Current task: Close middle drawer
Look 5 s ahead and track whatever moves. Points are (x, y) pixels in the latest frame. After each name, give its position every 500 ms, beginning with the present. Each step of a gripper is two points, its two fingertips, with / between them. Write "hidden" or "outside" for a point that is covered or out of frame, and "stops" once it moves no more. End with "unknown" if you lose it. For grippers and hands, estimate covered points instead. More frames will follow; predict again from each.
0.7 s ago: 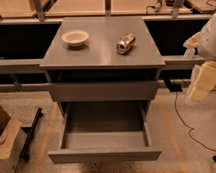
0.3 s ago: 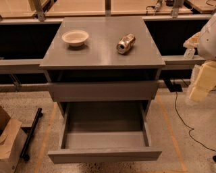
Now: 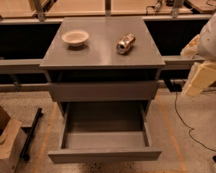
robot gripper: (182, 54)/(184, 95) (178, 75)/(179, 90) (173, 95)/(173, 99) (167, 102)/(167, 106) (161, 112)/(162, 115) (157, 122)/(158, 125) (156, 126)/(156, 129) (151, 133)/(151, 135) (148, 140)/(148, 143) (145, 147)/(146, 150) (142, 154)/(143, 156)

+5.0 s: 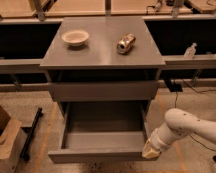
gray drawer: (105, 132) (105, 132) (105, 130) (105, 128) (105, 124) (105, 119) (105, 111) (105, 105) stops
robot gripper: (142, 154)/(143, 156) (141, 156)/(142, 158) (139, 158)/(140, 161) (136, 161)/(137, 164) (135, 159)/(136, 161) (134, 153)/(135, 156) (134, 143)/(135, 145) (133, 134)/(134, 136) (132, 130)/(133, 132) (132, 124)/(132, 126) (132, 118)/(133, 120)

